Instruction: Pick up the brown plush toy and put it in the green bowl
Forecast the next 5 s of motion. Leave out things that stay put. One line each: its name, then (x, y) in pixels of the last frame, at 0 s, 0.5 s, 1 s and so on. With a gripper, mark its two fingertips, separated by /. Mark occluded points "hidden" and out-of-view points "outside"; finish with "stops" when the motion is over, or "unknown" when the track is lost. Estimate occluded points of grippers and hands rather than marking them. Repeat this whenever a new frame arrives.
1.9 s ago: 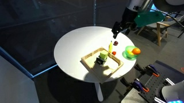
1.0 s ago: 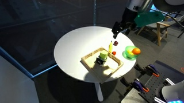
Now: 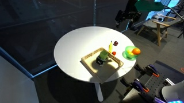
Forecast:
gripper: (129, 28)/(118, 28) (131, 22)/(119, 21) (132, 18)/(121, 18) (132, 18)/(121, 17) (132, 20)/(122, 20) (131, 22)/(122, 22) (130, 25)/(122, 26) (130, 28)/(122, 28) (130, 28)/(122, 28) (129, 29)/(122, 30) (127, 33)/(120, 34)

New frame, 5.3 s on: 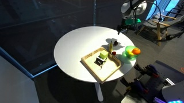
dark reddish-brown round toy: (116, 43) (116, 43) (116, 43) (116, 43) (116, 43) (116, 43) (116, 43) (116, 43) (116, 43) (117, 42) (117, 40)
gripper: (126, 34)/(119, 35) (123, 33)/(116, 34) (121, 35)/(115, 36) (121, 37)/(114, 38) (122, 39)/(115, 40) (121, 39)/(115, 41) (121, 40)/(114, 41) (120, 41)/(114, 42) (119, 42)/(115, 43) (119, 42)/(115, 43) (120, 39)/(116, 40)

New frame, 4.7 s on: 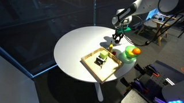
dark reddish-brown round toy: (117, 41) (117, 39) (118, 37) (119, 36) (120, 36) (123, 37) (125, 40) (127, 43) (128, 45) (129, 47) (131, 48)
gripper: (120, 41)/(116, 42) (120, 38)/(116, 39) (121, 36)/(117, 37) (122, 35)/(117, 36) (122, 36)/(118, 37) (125, 37)/(121, 38) (129, 39)/(124, 41) (129, 43)/(125, 44) (130, 45)/(126, 47) (132, 46)/(127, 48) (133, 47)/(129, 49)

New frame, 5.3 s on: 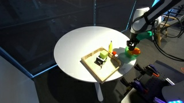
dark reddish-brown round toy: (131, 48) (130, 50) (128, 50) stops
gripper: (134, 48)/(130, 49) (135, 47)/(130, 49) (136, 47)/(129, 49) (135, 46)/(128, 48) (133, 43)/(126, 46) (131, 42)/(124, 45) (133, 40)/(126, 43) (136, 37)/(129, 41) (138, 34)/(131, 38) (142, 33)/(135, 38) (145, 32)/(138, 37)

